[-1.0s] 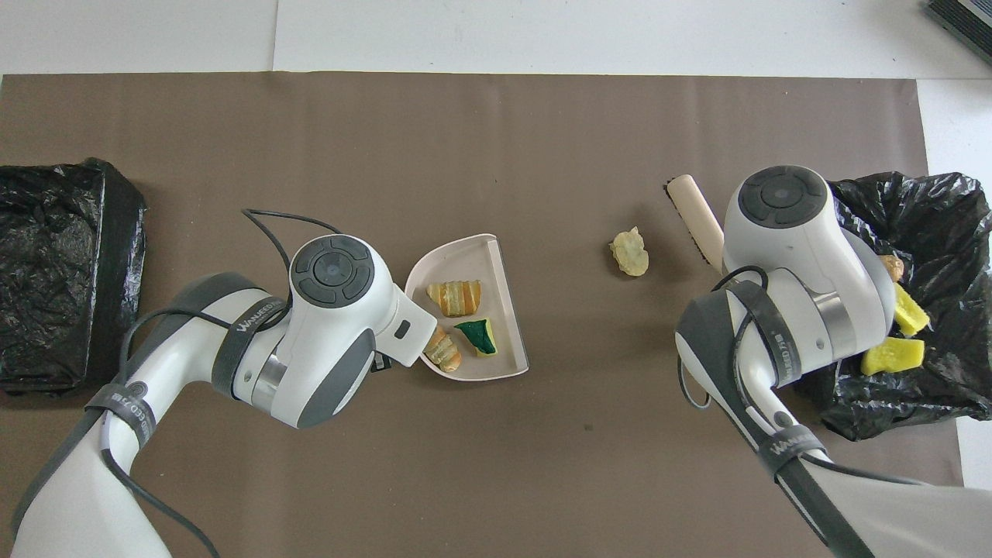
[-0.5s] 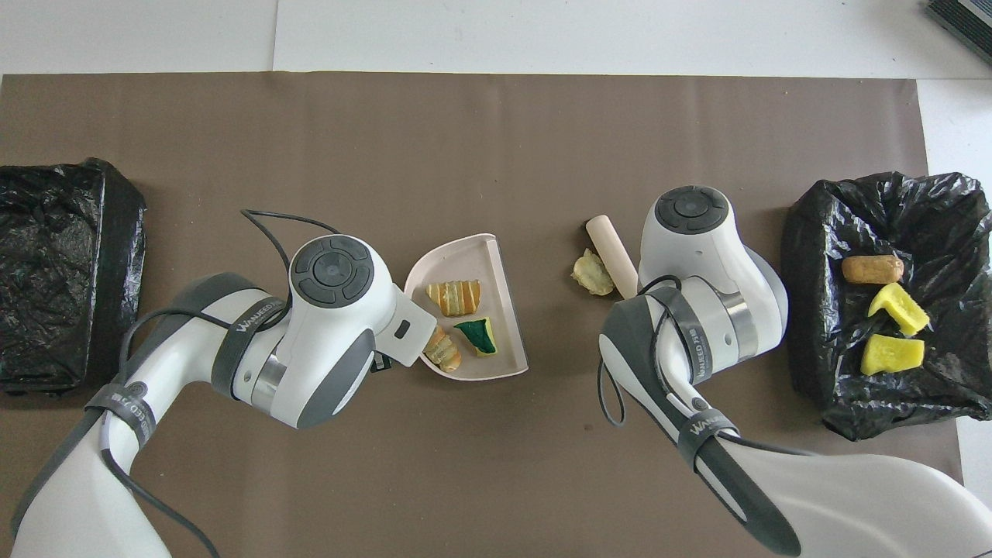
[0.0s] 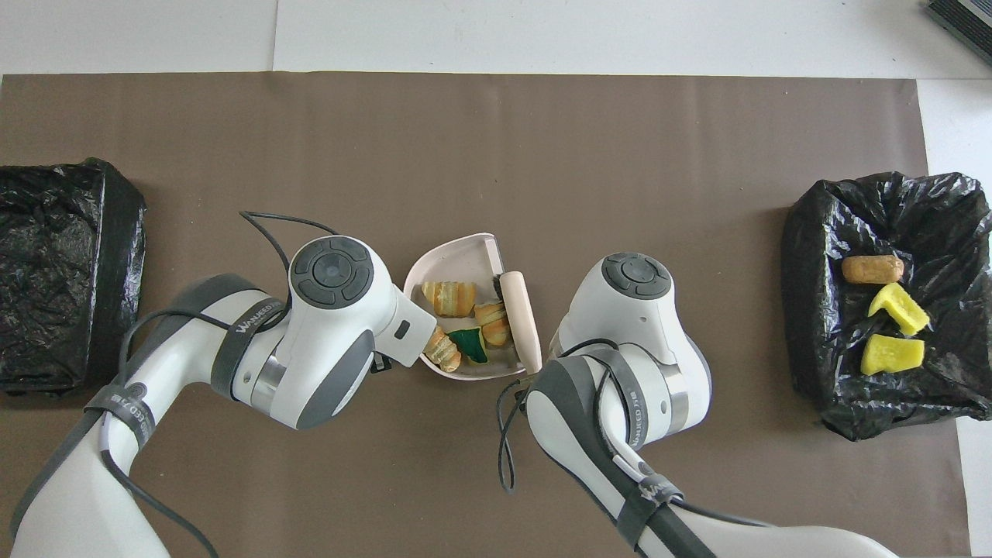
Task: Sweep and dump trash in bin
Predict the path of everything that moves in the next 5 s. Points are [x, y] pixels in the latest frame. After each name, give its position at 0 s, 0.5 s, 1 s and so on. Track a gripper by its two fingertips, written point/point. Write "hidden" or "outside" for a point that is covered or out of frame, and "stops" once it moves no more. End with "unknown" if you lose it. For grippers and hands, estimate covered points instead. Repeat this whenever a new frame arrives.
beige dustpan: [456, 310] [455, 306] [441, 295] [366, 268] [216, 243] [48, 235] hidden hidden hidden [3, 267] [125, 213]
beige hand brush: [530, 361] [543, 381] [550, 421] [543, 477] [536, 494] [532, 488] stops
round striped pastry: [491, 322] [488, 323] [475, 315] [406, 290] [272, 270] [106, 267] hidden [59, 343] [43, 344] [55, 347] [56, 347]
long striped croissant: [449, 298] [446, 294] [432, 281] [361, 252] [218, 225] [50, 222] hidden [8, 315] hidden hidden [2, 329]
small striped croissant: [442, 349] [438, 345] [421, 332] [342, 305] [193, 285] hidden hidden [5, 357] hidden hidden hidden
green and yellow sponge: [470, 344] [463, 343] [445, 334] [372, 310] [231, 290] [62, 290] hidden [22, 355] [10, 355] [21, 358] [22, 355]
robot's left gripper: [380, 340]/[376, 322] [380, 340]/[376, 322] [373, 322]/[369, 303] [292, 287]/[289, 266] [105, 268]/[103, 244] outside outside outside outside outside [14, 265]/[3, 244]
robot's right gripper: [551, 416]/[536, 421] [567, 437]/[550, 437] [542, 498]/[524, 496] [554, 556]/[537, 556] outside [556, 550]/[521, 552] [571, 474]/[509, 473] [635, 369]/[570, 365] [770, 292]/[702, 288] [862, 288]/[782, 280] [948, 325]/[857, 311]

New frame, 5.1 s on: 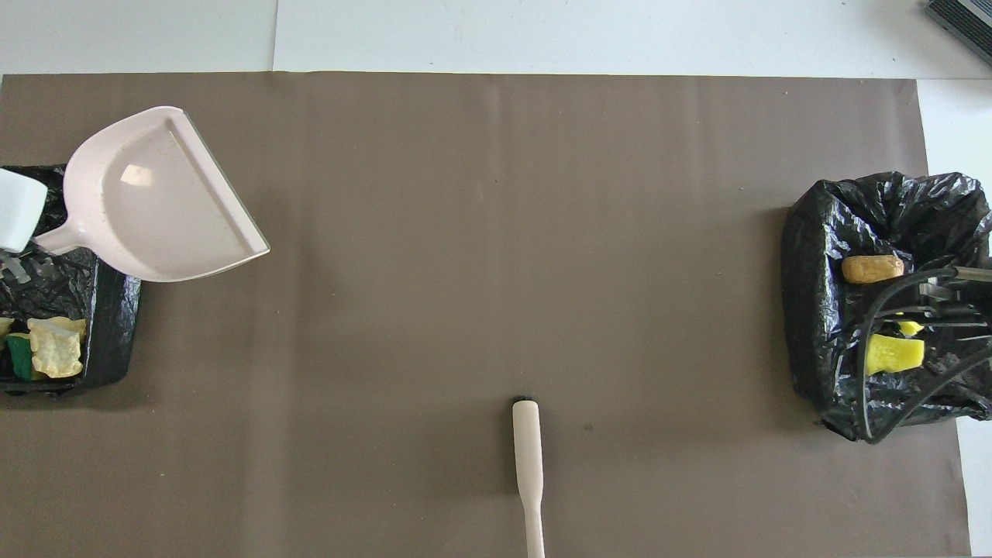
beige dustpan: [147, 203] [290, 196] [415, 202] [468, 198] [498, 199] [515, 203] stops
robot's left gripper: [49, 262]/[36, 241] [234, 262]/[217, 247] [387, 281]/[368, 272] [445, 262]/[424, 257] [490, 263]/[470, 261] [525, 263]/[506, 262] [526, 262]/[498, 260] [482, 252]/[431, 241] [342, 243]/[272, 221] [169, 266]/[82, 235] [136, 274]/[43, 245]
robot's right gripper: [955, 326]/[863, 313] [958, 319]/[864, 316] [974, 284]/[884, 290] stops

